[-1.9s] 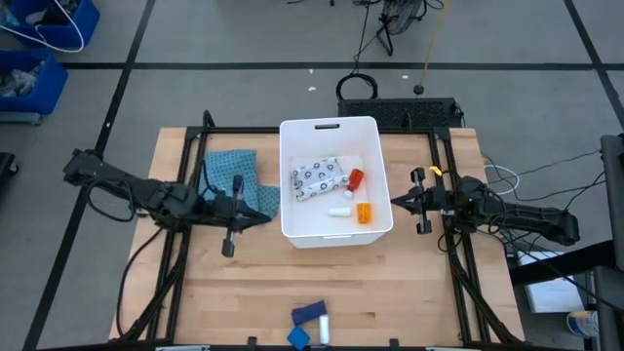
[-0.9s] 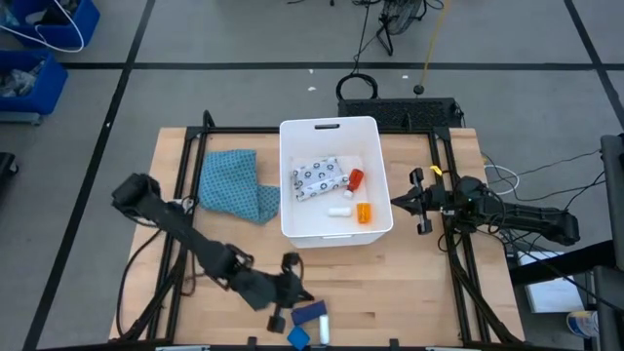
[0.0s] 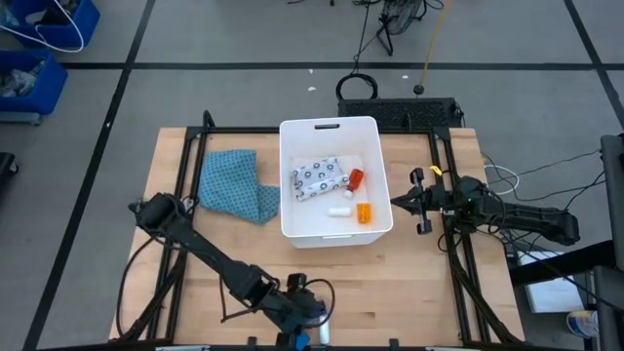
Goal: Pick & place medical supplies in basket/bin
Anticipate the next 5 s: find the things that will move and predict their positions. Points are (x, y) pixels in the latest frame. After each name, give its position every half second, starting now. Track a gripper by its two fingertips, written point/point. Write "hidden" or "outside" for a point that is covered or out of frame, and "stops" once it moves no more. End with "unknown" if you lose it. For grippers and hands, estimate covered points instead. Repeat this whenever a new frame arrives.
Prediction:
dark blue bandage roll: (309, 312) (309, 312) (308, 306) (307, 301) (306, 295) (277, 246) (248, 173) (250, 177) (248, 181) (244, 183) (247, 175)
robot's left gripper: (314, 309)/(311, 328) (315, 307)/(312, 331) (315, 303)/(312, 325) (314, 305)/(313, 318) (304, 295)/(304, 300) (277, 243)/(276, 248) (253, 166)/(253, 171) (260, 175)/(260, 180) (251, 185)/(251, 189) (250, 188)/(250, 192) (251, 173)/(251, 177)

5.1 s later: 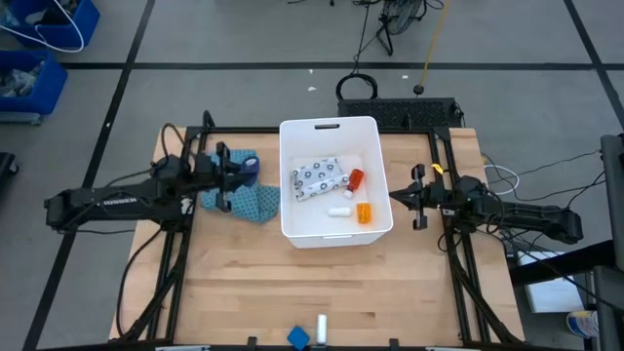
dark blue bandage roll: (250, 171) (285, 159) (323, 158) (335, 166) (328, 182) (323, 195) (331, 202) stops
robot's left gripper: (255, 168)/(255, 172) (293, 154)/(294, 159) (327, 158)/(327, 162) (337, 166)/(337, 169) (328, 182)/(329, 185) (323, 196)/(324, 199) (329, 187)/(329, 199) (324, 161)/(322, 177) (269, 176)/(269, 176) (254, 188)/(254, 188) (252, 196)/(252, 196)

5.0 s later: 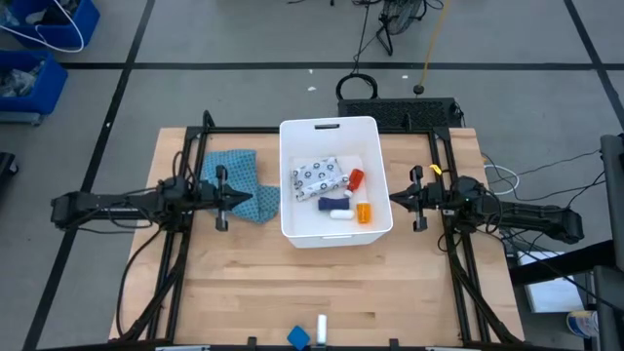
robot's right gripper: (389, 195)/(389, 195) (389, 195)/(389, 195) (389, 196)/(389, 196) (389, 196)/(389, 196) (393, 193)/(393, 193) (402, 201)/(402, 201) (361, 238)/(360, 238) (334, 274)/(327, 262) (334, 314)/(320, 299) (327, 323)/(313, 311) (326, 324)/(311, 313)

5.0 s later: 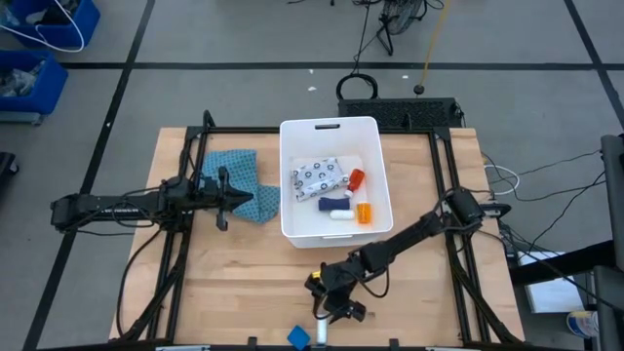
white gauze roll: (322, 329) (322, 329) (322, 329) (322, 328) (324, 326) (318, 301) (362, 223) (394, 176) (406, 175) (407, 173) (378, 144)
robot's left gripper: (253, 196)/(253, 197) (253, 194)/(253, 196) (254, 195)/(254, 197) (254, 197)/(254, 198) (254, 198)/(254, 200) (254, 198)/(254, 199) (254, 198)/(254, 199) (252, 189)/(252, 191) (251, 183)/(251, 184) stops
robot's right gripper: (326, 324)/(311, 313) (326, 329)/(312, 319) (328, 330)/(314, 320) (324, 332)/(309, 323) (324, 326)/(317, 322) (320, 302)/(316, 298) (348, 219)/(347, 213) (396, 177)/(396, 172) (404, 176)/(405, 172) (405, 173)/(406, 169) (380, 151)/(382, 147)

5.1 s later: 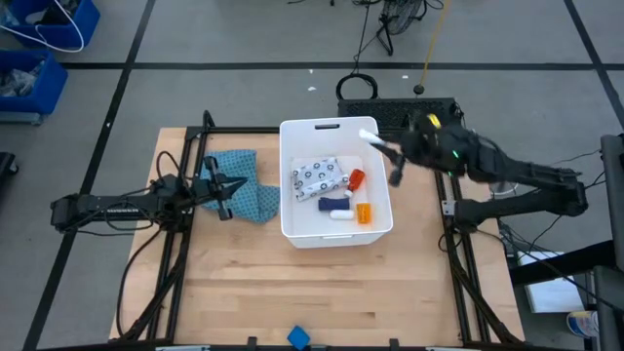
white gauze roll: (372, 138) (334, 144) (332, 162) (330, 180) stops
robot's left gripper: (247, 178)/(248, 180) (248, 180)/(249, 182) (249, 179)/(250, 181) (249, 179)/(250, 181) (249, 179)/(250, 181) (250, 179)/(250, 181) (250, 180)/(251, 182) (250, 179)/(250, 181) (250, 179)/(250, 181) (250, 179)/(251, 181) (251, 195)/(251, 195)
robot's right gripper: (374, 141)/(376, 137) (336, 144)/(336, 140) (327, 173)/(327, 170) (332, 182)/(331, 178) (332, 178)/(331, 164) (344, 167)/(343, 160) (375, 181)/(375, 181) (383, 183)/(383, 183) (387, 194)/(387, 194) (393, 196)/(393, 196) (394, 195)/(394, 195)

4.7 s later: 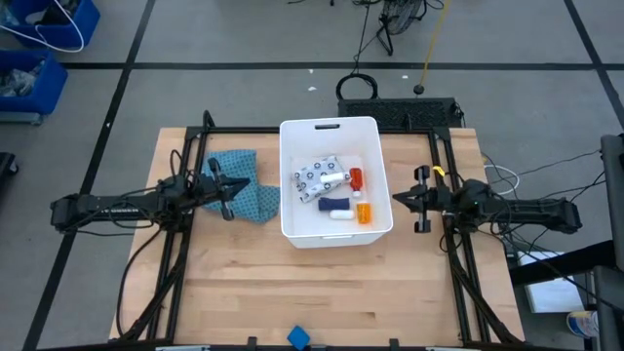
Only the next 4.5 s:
robot's left gripper: (250, 180)/(251, 181) (257, 204)/(257, 205) (281, 282)/(280, 284) (300, 319)/(299, 320) (303, 320)/(292, 337) (306, 339)/outside (314, 328)/(297, 349) (313, 334)/outside (307, 331)/(291, 349) (308, 329)/(295, 344)

